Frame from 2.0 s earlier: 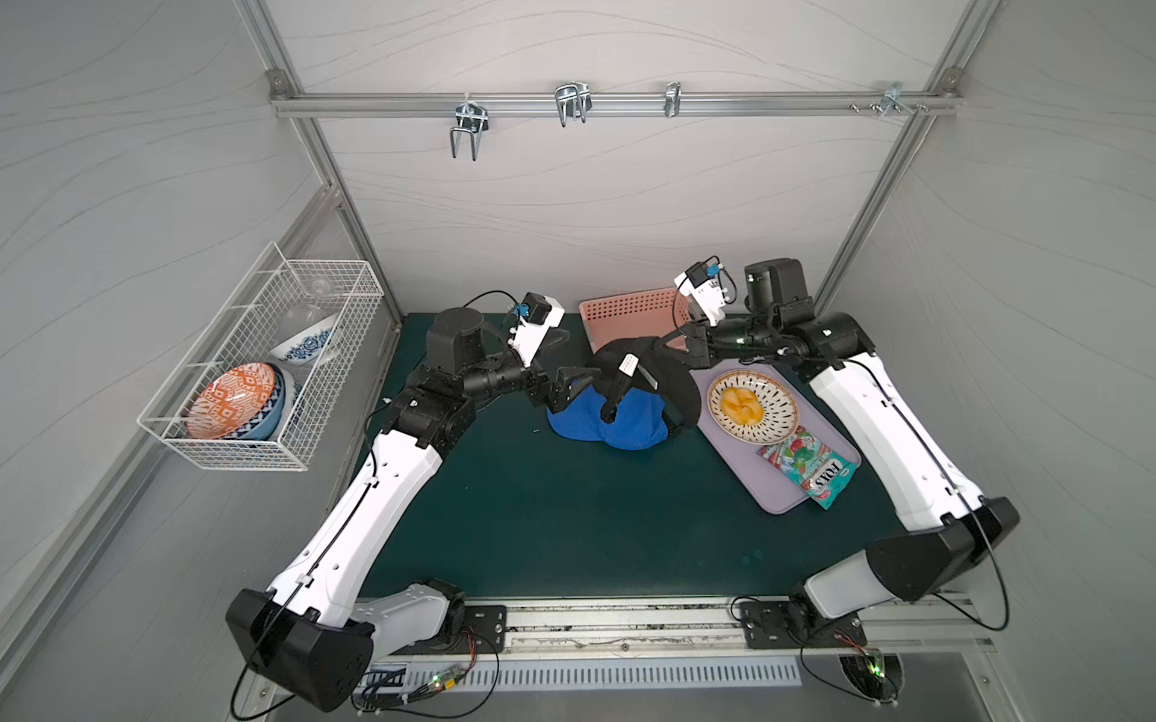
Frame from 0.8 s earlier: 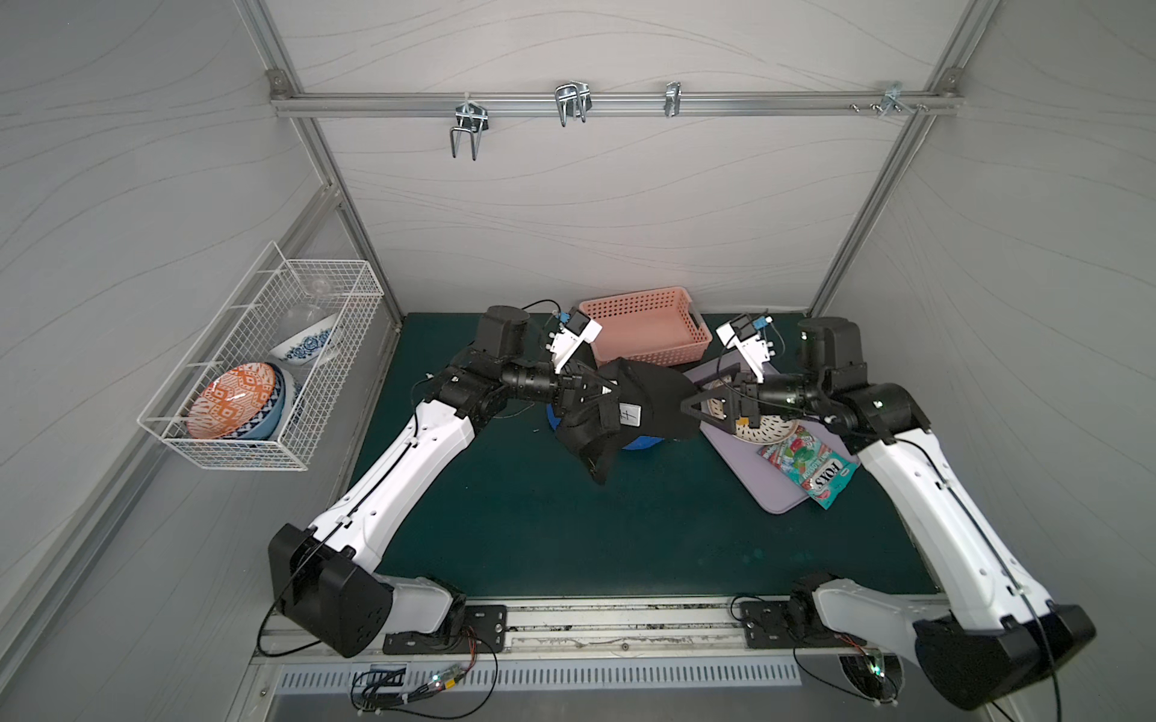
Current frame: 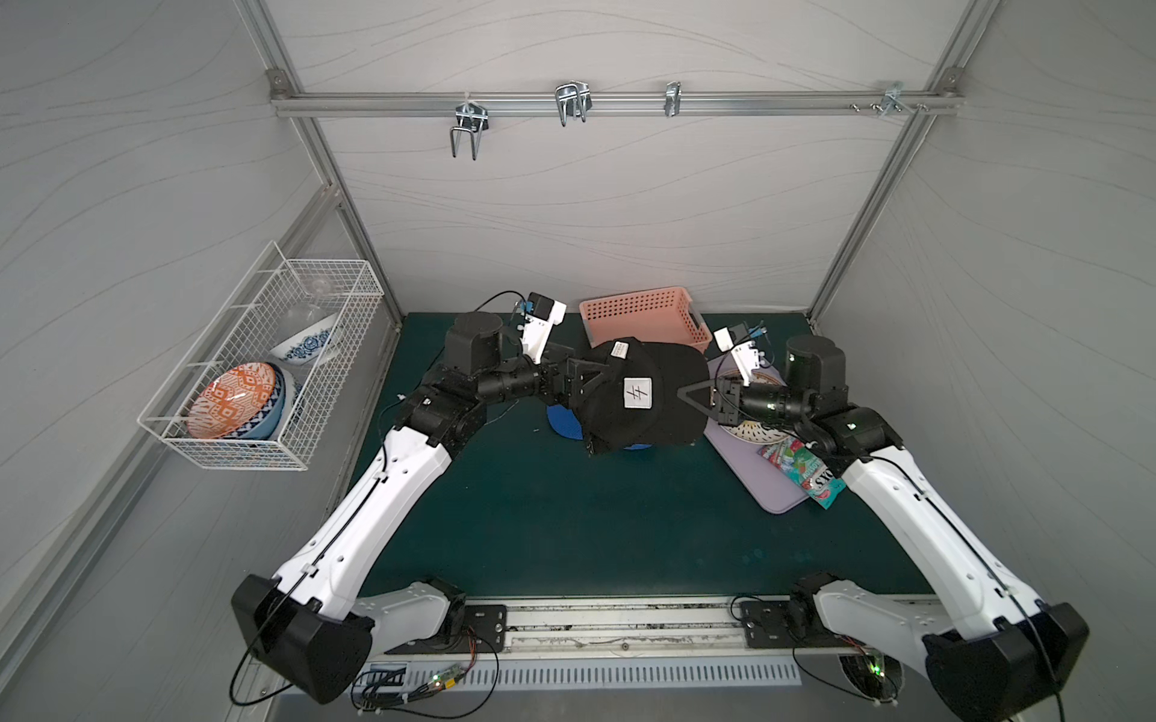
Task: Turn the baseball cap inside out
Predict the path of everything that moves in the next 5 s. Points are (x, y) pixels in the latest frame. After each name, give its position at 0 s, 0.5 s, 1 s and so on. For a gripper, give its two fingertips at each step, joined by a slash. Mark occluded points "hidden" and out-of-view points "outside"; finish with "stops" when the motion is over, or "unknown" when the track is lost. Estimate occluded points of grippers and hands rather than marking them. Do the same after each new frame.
black baseball cap: (639, 393) (639, 392) (638, 394) (637, 389) (626, 352) (641, 318) (651, 289) (637, 273) (612, 276) (570, 295) (580, 348)
robot's left gripper: (580, 353)/(610, 373) (579, 383)/(615, 401) (567, 382)/(578, 384) (559, 381)/(560, 381) (602, 390)/(602, 389) (571, 391)/(588, 384) (551, 378)/(581, 382) (602, 333)/(615, 340) (614, 311)/(620, 315) (587, 324)/(588, 324) (590, 403)/(590, 403)
robot's right gripper: (679, 392)/(680, 392) (681, 391)/(681, 391) (682, 389)/(683, 389) (689, 380)/(689, 380) (679, 337)/(679, 338) (677, 310)/(677, 311) (691, 301)/(691, 302) (681, 291)/(680, 292) (657, 298)/(657, 298) (665, 344)/(672, 357) (690, 372)/(708, 360)

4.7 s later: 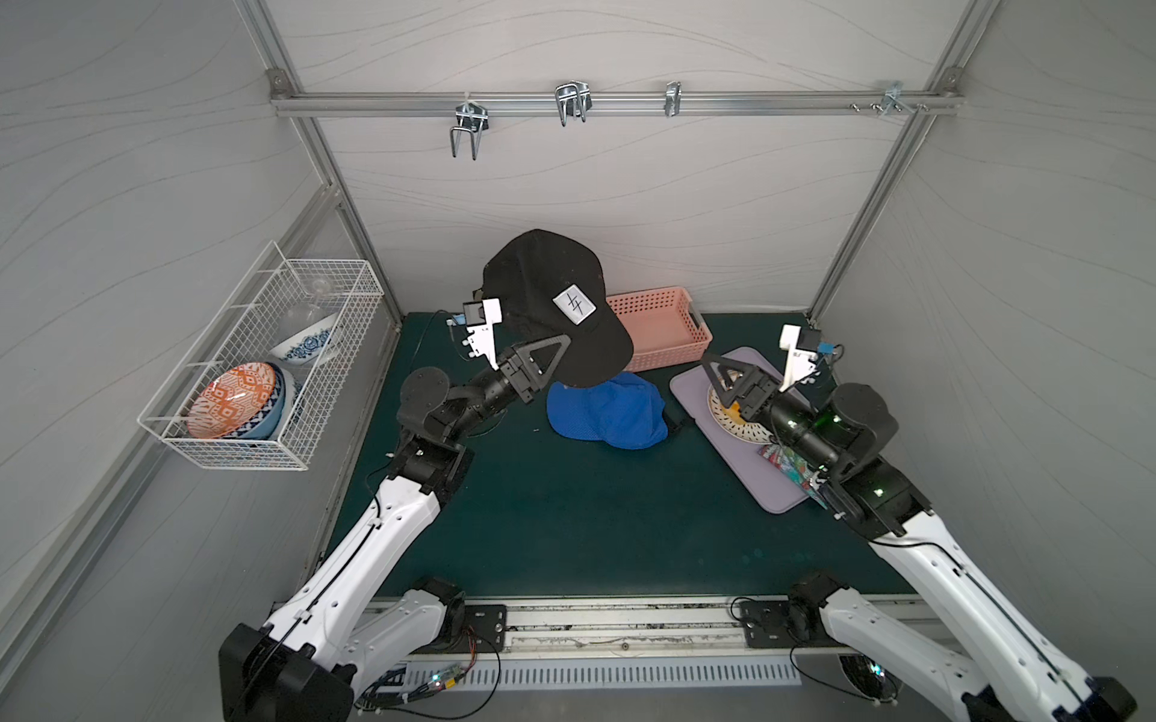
black baseball cap: (553, 303) (593, 371) (614, 411) (616, 418) (613, 416) (597, 408) (569, 380) (564, 388) (593, 384) (615, 387) (608, 404)
robot's left gripper: (570, 339)/(571, 339) (593, 415)/(593, 416) (595, 433)/(595, 434) (588, 435)/(587, 436) (584, 415)/(583, 415) (579, 420)/(579, 421) (566, 385)/(566, 384) (568, 394)/(568, 392) (549, 415)/(564, 382) (530, 406)/(564, 401) (546, 372)/(579, 395)
robot's right gripper: (701, 357)/(717, 364) (682, 379)/(694, 363) (647, 380)/(651, 364) (648, 399)/(648, 399) (658, 405)/(655, 401) (690, 371)/(710, 355) (644, 434)/(673, 399) (602, 450)/(622, 398) (620, 390)/(621, 389) (655, 386)/(656, 385) (646, 402)/(647, 401)

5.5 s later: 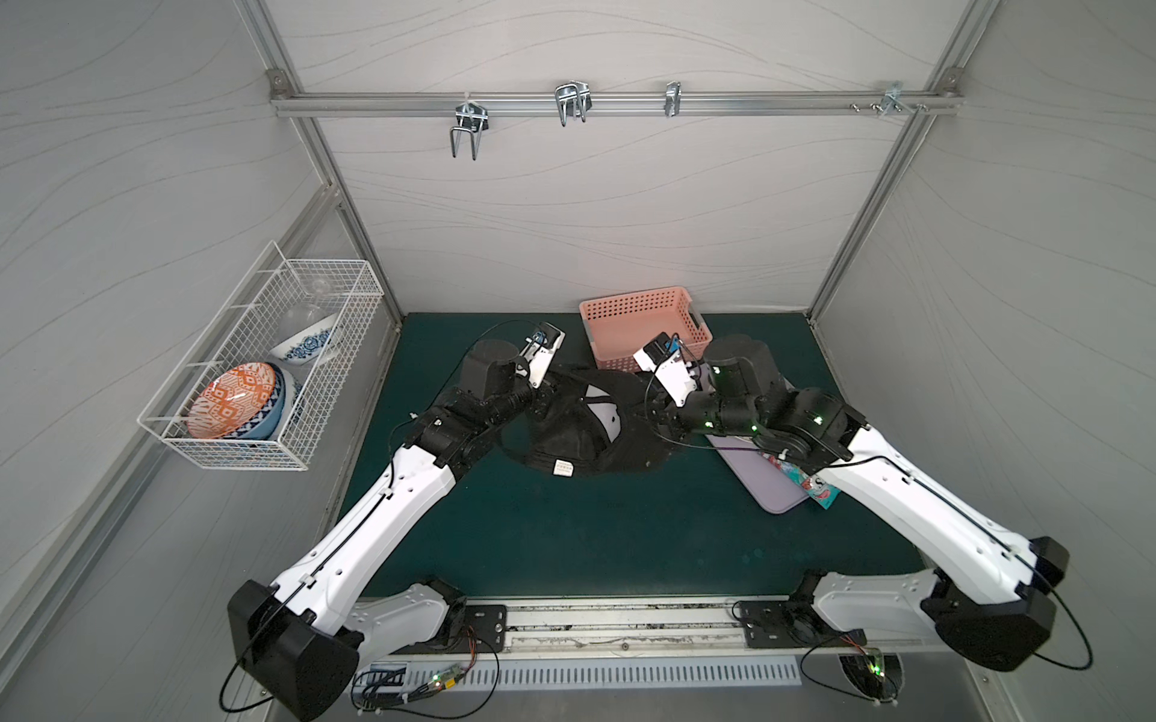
black baseball cap: (601, 421) (614, 384) (603, 361) (588, 366) (598, 368) (637, 388) (649, 388) (642, 374) (619, 353) (652, 404) (655, 428)
robot's left gripper: (550, 366)/(551, 367) (515, 385)/(560, 389) (553, 416)/(572, 389) (567, 388)/(570, 383) (538, 416)/(567, 392) (553, 400)/(580, 392) (617, 393)/(642, 365) (652, 391)/(656, 387) (615, 371)/(616, 370) (602, 411)/(602, 411) (596, 436)/(596, 436)
robot's right gripper: (633, 409)/(634, 408) (646, 386)/(647, 386) (643, 360)/(644, 360) (619, 376)/(620, 375) (636, 364)/(637, 364) (691, 385)/(692, 385) (679, 400)/(680, 399) (668, 402)/(670, 402) (661, 438)/(704, 401) (722, 400)/(752, 388) (731, 390)/(734, 385)

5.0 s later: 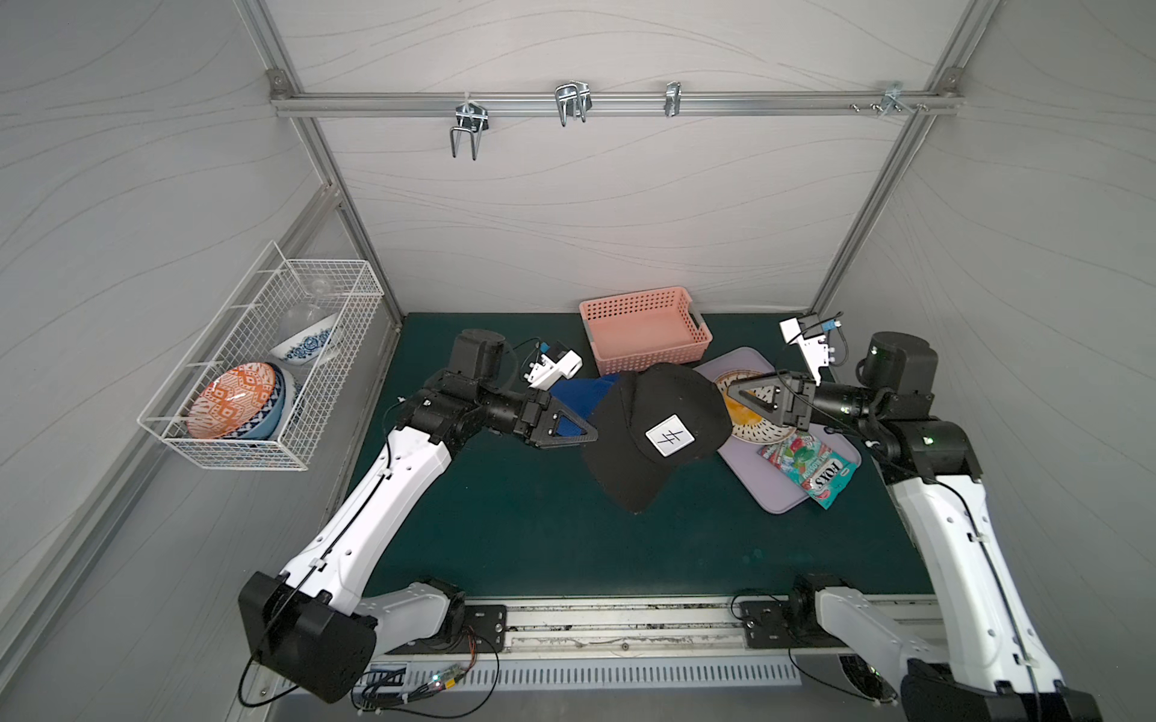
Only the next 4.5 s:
black baseball cap: (656, 430) (654, 436) (656, 443) (654, 463) (647, 476) (640, 488) (645, 498) stops
robot's left gripper: (596, 437)/(596, 436) (597, 441)/(597, 441) (598, 445)/(598, 445) (591, 469)/(593, 461) (539, 468)/(569, 460) (522, 455)/(557, 450) (545, 494)/(578, 491) (497, 436)/(540, 439) (432, 445)/(477, 437) (448, 409)/(490, 406)
robot's right gripper: (729, 389)/(731, 385) (710, 390)/(712, 385) (705, 392)/(705, 391) (699, 425)/(703, 424) (665, 444)/(670, 444) (663, 454)/(668, 457) (677, 446)/(710, 468) (766, 406)/(812, 422) (782, 419)/(823, 438) (744, 416)/(785, 420)

